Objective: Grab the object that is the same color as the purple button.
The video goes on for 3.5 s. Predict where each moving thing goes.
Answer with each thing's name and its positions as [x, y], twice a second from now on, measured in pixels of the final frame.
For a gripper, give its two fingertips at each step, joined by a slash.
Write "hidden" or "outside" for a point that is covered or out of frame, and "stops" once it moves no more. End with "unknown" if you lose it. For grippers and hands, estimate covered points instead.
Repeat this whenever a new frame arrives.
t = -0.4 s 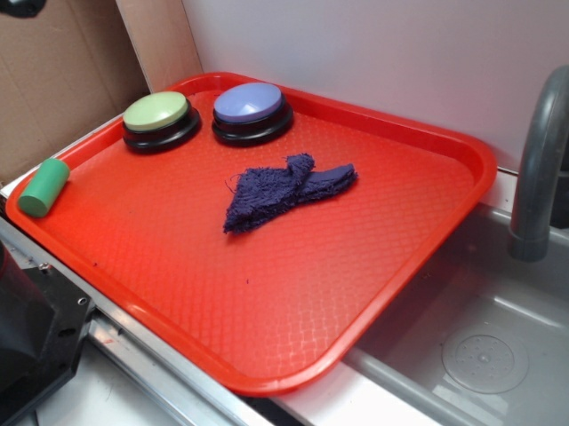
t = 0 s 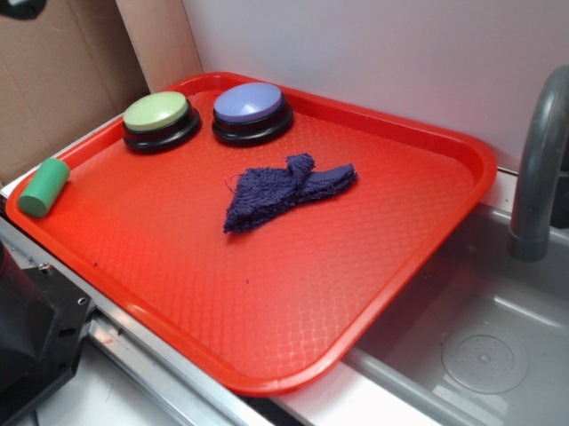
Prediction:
dark purple cloth: [284, 190] [284, 190] [284, 190] [284, 190] [284, 190] [284, 185] [273, 174] [262, 164]
robot's right gripper: outside/[33, 22] [33, 43]/[92, 54] [131, 126]/[208, 126] [168, 180]/[240, 177] [202, 211]/[268, 214] [236, 215]/[285, 218] [239, 216]/[268, 218] [225, 184]/[245, 186]

